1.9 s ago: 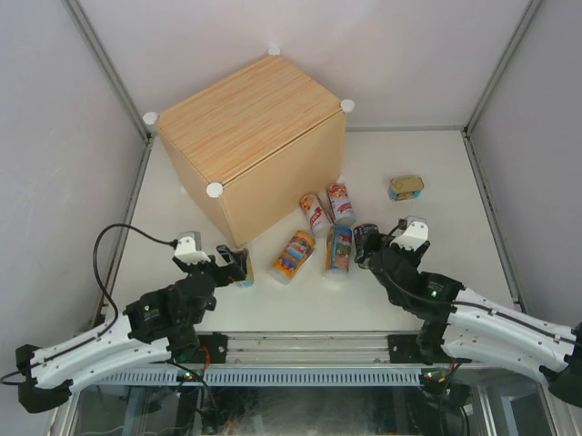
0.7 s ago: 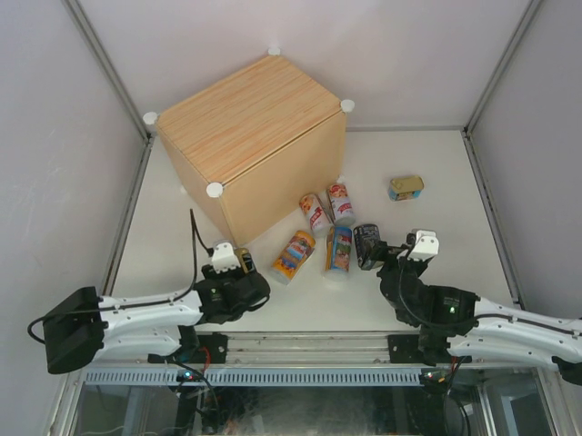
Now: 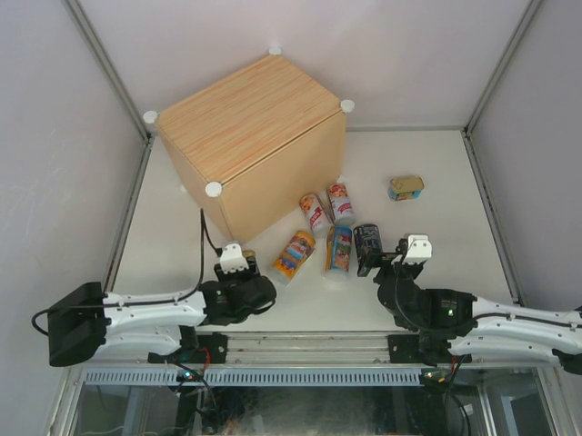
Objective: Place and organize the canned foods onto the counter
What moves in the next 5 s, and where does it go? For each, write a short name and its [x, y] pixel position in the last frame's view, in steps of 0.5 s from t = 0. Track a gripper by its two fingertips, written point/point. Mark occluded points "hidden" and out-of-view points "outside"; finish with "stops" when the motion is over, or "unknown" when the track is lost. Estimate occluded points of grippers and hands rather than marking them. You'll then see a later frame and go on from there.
blue rectangular tin with gold lid: [244, 267] [259, 275] [261, 269] [255, 250] [246, 233] [234, 222] [218, 207] [198, 185] [192, 152] [210, 145] [210, 146]
robot's left gripper: [238, 273]/[256, 269] [250, 272]/[269, 272] [250, 268]/[271, 270] [242, 250]/[265, 252] [230, 232]/[254, 234] [217, 220]/[242, 220] [201, 209]/[227, 207] [182, 187]/[208, 183] [180, 148]/[205, 144] [196, 121]/[196, 121] [179, 122]/[202, 115]
robot's right gripper: [363, 248]/[395, 248] [365, 251]/[398, 250] [366, 253]/[398, 252] [363, 254]/[395, 251] [357, 250]/[391, 248] [353, 247]/[387, 244] [348, 245]/[382, 241] [343, 238]/[377, 234] [340, 222]/[373, 218] [334, 211]/[366, 207] [324, 213]/[356, 208]

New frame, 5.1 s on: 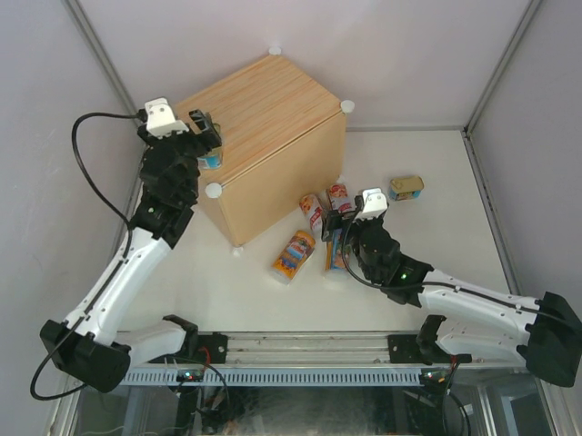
robot's left gripper: [175, 123]/[207, 114] [187, 140]/[221, 135] [197, 143]/[219, 139] [189, 136]/[210, 130] [176, 128]/[195, 118] [163, 127]/[182, 115] [159, 120]/[177, 108] [165, 113]/[182, 101] [177, 105]/[194, 94] [188, 102]/[204, 90] [185, 108]/[208, 90]

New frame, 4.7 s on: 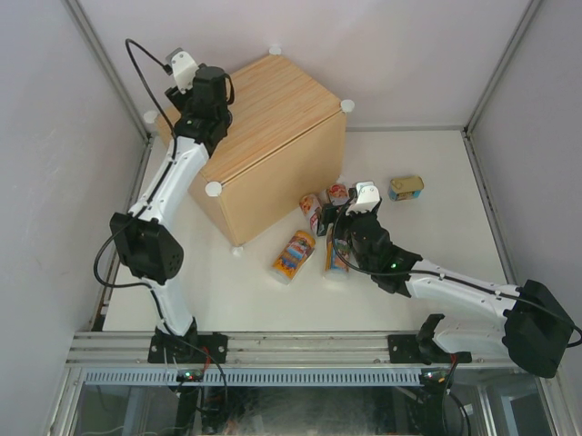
blue rectangular tin with gold lid: [406, 188] [406, 188] [406, 188] hidden [406, 188] [406, 188] [404, 186] [393, 191] [367, 191] [308, 171] hidden
robot's left gripper: [187, 105]/[206, 90] [187, 107]/[211, 90] [183, 112]/[215, 94] [230, 155]/[264, 152] [253, 182]/[282, 187] [261, 177]/[289, 184] [265, 178]/[293, 186] [262, 178]/[290, 185] [230, 182]/[259, 184] [189, 182]/[217, 175] [174, 186]/[203, 174]
robot's right gripper: [319, 209]/[351, 205] [319, 210]/[350, 205] [328, 214]/[359, 211] [383, 173]/[408, 194] [410, 172]/[422, 198] [410, 174]/[421, 199] [403, 177]/[412, 196] [397, 181]/[406, 193] [362, 174]/[378, 180] [297, 170]/[316, 165] [235, 160]/[253, 149]

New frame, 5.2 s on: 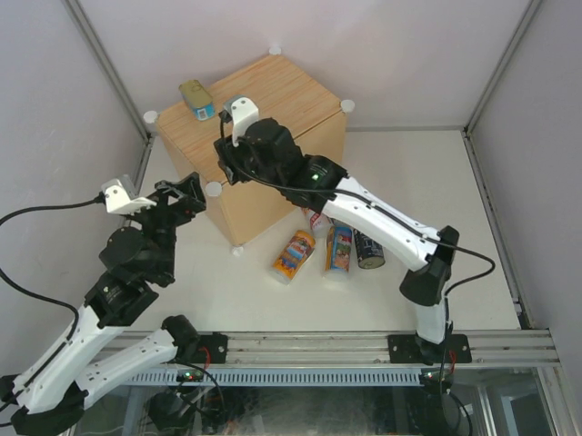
blue rectangular tin with gold lid: hidden [217, 156] [217, 157] [216, 157] [216, 157] [216, 157] hidden hidden hidden hidden [189, 135]
robot's left gripper: [168, 185]/[196, 172] [160, 182]/[188, 168] [165, 181]/[193, 166] [167, 181]/[195, 167] [175, 181]/[203, 169] [205, 173]/[233, 169] [214, 166]/[246, 162] [206, 166]/[239, 162] [197, 160]/[228, 155] [188, 155]/[218, 150] [175, 151]/[203, 145]
robot's right gripper: [221, 162]/[238, 150] [210, 158]/[227, 146] [205, 158]/[225, 143] [204, 158]/[227, 142] [210, 150]/[236, 133] [266, 137]/[295, 122] [288, 147]/[314, 135] [295, 144]/[321, 133] [294, 144]/[320, 133] [290, 146]/[315, 135] [287, 146]/[313, 135]

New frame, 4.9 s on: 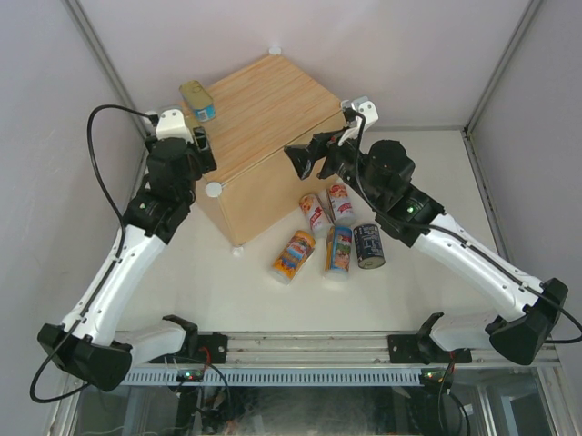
blue rectangular tin with gold lid: [189, 135] [188, 132] [187, 129] [183, 122] [179, 116] [178, 112] stops
robot's left gripper: [176, 152]/[204, 146] [174, 150]/[202, 144] [180, 149]/[204, 143] [172, 146]/[195, 139] [169, 138]/[191, 131] [165, 135]/[188, 127] [163, 134]/[187, 126] [150, 132]/[183, 120] [224, 188]/[255, 193] [254, 239]/[283, 248] [267, 255]/[296, 261]
robot's right gripper: [288, 146]/[313, 135] [287, 146]/[313, 135] [285, 147]/[311, 137] [283, 147]/[308, 137] [281, 146]/[306, 137] [281, 146]/[306, 136] [280, 147]/[304, 138] [301, 165]/[329, 157] [338, 201]/[367, 196] [348, 212]/[376, 210] [352, 218]/[379, 218]

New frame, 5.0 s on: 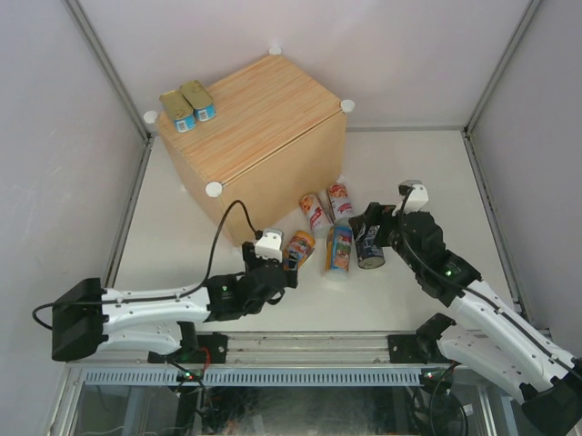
tall orange can with clear lid: [292, 256] [292, 256] [292, 256] [292, 256] [291, 257] [288, 260] [286, 261] hidden hidden [287, 270] [287, 270]
robot's left gripper: [267, 255]/[296, 261] [270, 258]/[300, 263] [274, 259]/[304, 263] [273, 265]/[302, 268] [274, 269]/[298, 272] [273, 269]/[296, 273] [271, 264]/[294, 270] [273, 255]/[296, 264] [276, 257]/[299, 267] [276, 249]/[305, 261] [267, 233]/[299, 240]
robot's right gripper: [351, 218]/[379, 218] [354, 218]/[381, 218] [353, 224]/[379, 224] [351, 227]/[377, 227] [349, 228]/[375, 229] [349, 228]/[374, 229] [345, 234]/[370, 232] [344, 236]/[369, 234] [345, 236]/[370, 235] [345, 236]/[370, 236] [335, 246]/[363, 242]

